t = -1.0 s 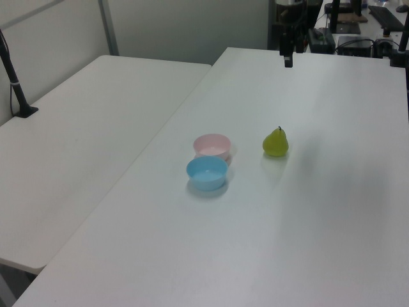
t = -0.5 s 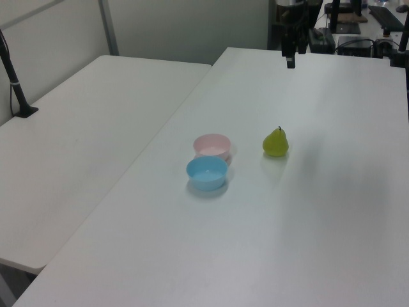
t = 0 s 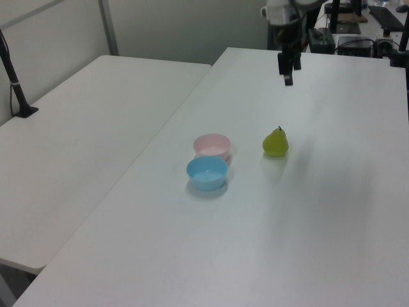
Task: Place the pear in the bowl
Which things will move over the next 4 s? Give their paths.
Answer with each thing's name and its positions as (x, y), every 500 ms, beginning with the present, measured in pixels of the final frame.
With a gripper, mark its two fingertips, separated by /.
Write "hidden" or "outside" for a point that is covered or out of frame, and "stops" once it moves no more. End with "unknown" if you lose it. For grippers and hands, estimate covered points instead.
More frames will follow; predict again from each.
green pear: (276, 143) (276, 143) (276, 143) (274, 139) (257, 111) (222, 112) (212, 139) (216, 143) (229, 136)
pink bowl: (212, 148) (212, 148) (212, 148) (212, 148) (212, 148) (212, 148) (212, 148) (212, 148) (226, 142)
gripper: (298, 70)/(290, 84) (280, 111)/(276, 128) (277, 133)/(274, 150) (277, 138)/(276, 150) (264, 105)/(259, 115) (226, 109)/(217, 117) (217, 137)/(208, 145) (218, 145)/(209, 155) (237, 130)/(228, 142)

